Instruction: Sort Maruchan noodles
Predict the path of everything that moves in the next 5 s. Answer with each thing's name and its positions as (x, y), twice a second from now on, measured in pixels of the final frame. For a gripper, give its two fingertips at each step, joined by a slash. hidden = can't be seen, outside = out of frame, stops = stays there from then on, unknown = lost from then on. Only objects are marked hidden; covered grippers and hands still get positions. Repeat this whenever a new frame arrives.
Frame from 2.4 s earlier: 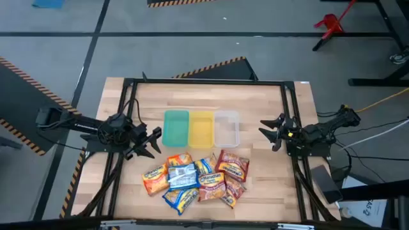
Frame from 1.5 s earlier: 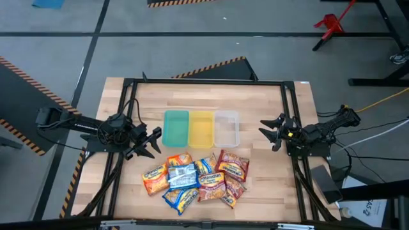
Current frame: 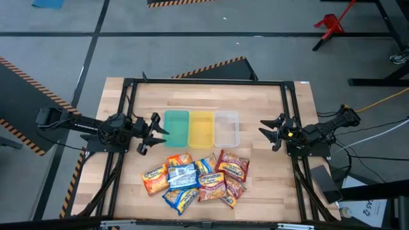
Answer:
robot's left gripper: (169, 133)/(167, 140) (168, 126)/(165, 132) (170, 115)/(167, 120) (181, 139)/(180, 145) (182, 166)/(180, 174) (180, 167)/(179, 175) (181, 165)/(181, 173) (185, 163)/(185, 172) (188, 164)/(188, 174) (190, 161)/(190, 171) (192, 160)/(190, 172)

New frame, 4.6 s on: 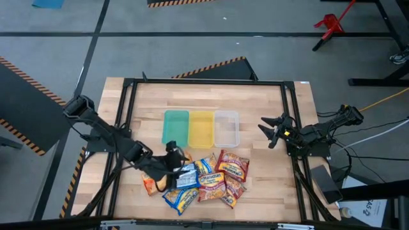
blue noodle packet with white label: (183, 176) (183, 176) (183, 176) (184, 177) (185, 178) (186, 179) (187, 173) (185, 153) (179, 127) (178, 121) (178, 124)
robot's left gripper: (190, 161)/(190, 172) (189, 160)/(187, 173) (186, 168)/(186, 181) (185, 170)/(187, 183) (185, 173)/(188, 183) (186, 177)/(187, 179) (191, 180)/(191, 180) (183, 144)/(183, 144) (178, 121)/(178, 121) stops

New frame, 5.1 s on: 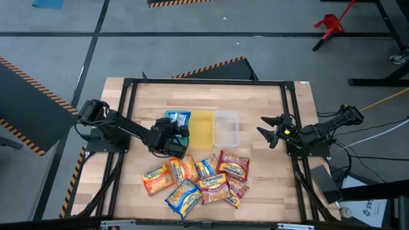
blue noodle packet: (184, 199) (184, 199) (184, 199) (184, 199) (184, 199) (184, 199) (184, 197) (183, 195) (183, 196) (186, 195) (184, 177)
robot's left gripper: (177, 121)/(177, 121) (176, 122)/(177, 122) (180, 131)/(184, 133) (182, 175)/(184, 180) (176, 199)/(176, 208) (173, 201)/(172, 211) (172, 195)/(172, 205) (168, 189)/(169, 196) (171, 193)/(171, 193) (176, 194)/(176, 194) (176, 176)/(176, 176)

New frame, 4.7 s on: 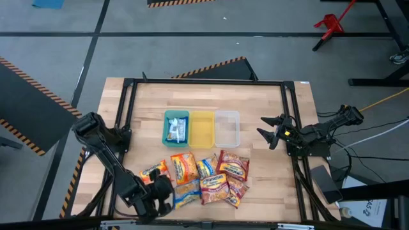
blue noodle packet: (185, 194) (183, 166) (180, 138) (177, 118) (179, 116) (176, 114) (176, 120) (177, 124) (175, 128) stops
robot's left gripper: (176, 189)/(176, 189) (175, 166)/(175, 166) (171, 130)/(171, 130) (170, 114)/(170, 114) (174, 117)/(174, 117) (169, 116)/(169, 116) (171, 122)/(171, 122) (170, 127)/(172, 127) (164, 130)/(168, 132) (161, 135)/(163, 138) (167, 139)/(167, 139)

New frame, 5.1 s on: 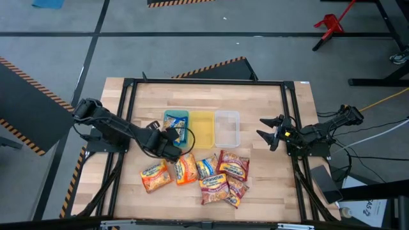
maroon noodle packet: (214, 188) (214, 188) (214, 188) (214, 188) (214, 188) (214, 188) (215, 188) (215, 188) (214, 188) (212, 178) (210, 155)
robot's left gripper: (168, 139)/(168, 139) (174, 137)/(174, 137) (186, 140)/(186, 141) (197, 178)/(194, 185) (203, 183)/(198, 191) (206, 183)/(200, 190) (207, 183)/(202, 188) (209, 184)/(203, 189) (208, 184)/(205, 187) (206, 185)/(206, 185) (206, 166)/(206, 166)
robot's right gripper: (257, 131)/(260, 121) (257, 131)/(260, 121) (256, 137)/(257, 126) (251, 144)/(252, 133) stops

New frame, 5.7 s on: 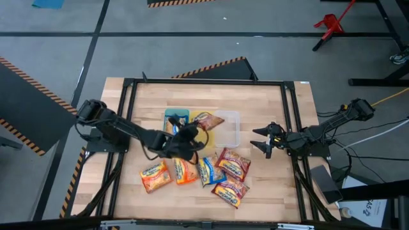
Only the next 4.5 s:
maroon noodle packet: (208, 121) (205, 125) (202, 128) (200, 131) (199, 134) stops
robot's left gripper: (199, 121)/(199, 121) (194, 119)/(194, 119) (195, 124)/(195, 125) (196, 133)/(198, 137) (212, 152)/(212, 157) (225, 156)/(224, 165) (225, 159)/(223, 170) (225, 159)/(224, 169) (223, 163)/(222, 168) (223, 163)/(223, 163)

